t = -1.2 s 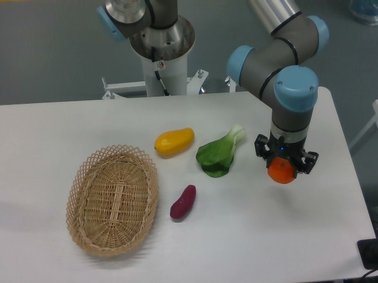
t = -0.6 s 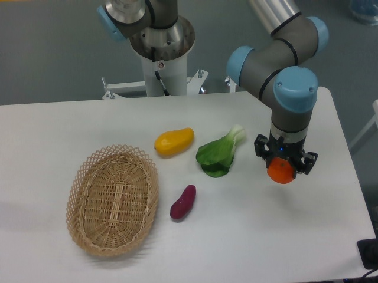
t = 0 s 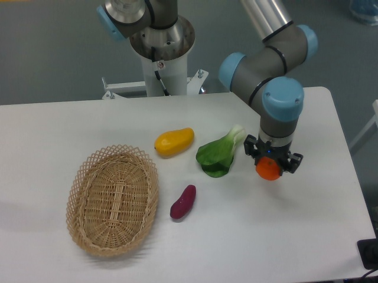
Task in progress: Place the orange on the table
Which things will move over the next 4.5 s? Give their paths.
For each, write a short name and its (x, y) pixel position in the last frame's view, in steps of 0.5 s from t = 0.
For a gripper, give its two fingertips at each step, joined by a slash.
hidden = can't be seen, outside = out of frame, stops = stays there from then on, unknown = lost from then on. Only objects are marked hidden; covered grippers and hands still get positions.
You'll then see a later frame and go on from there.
orange: (269, 167) (246, 188) (228, 207) (220, 213) stops
gripper: (274, 171)/(265, 167) (250, 191)/(241, 186) (233, 215)/(223, 211) (227, 220)/(208, 211) (237, 218)/(206, 206) (262, 204)/(228, 194) (284, 193)/(250, 181) (296, 184)/(263, 172) (311, 178)/(277, 166) (315, 174)/(281, 162)

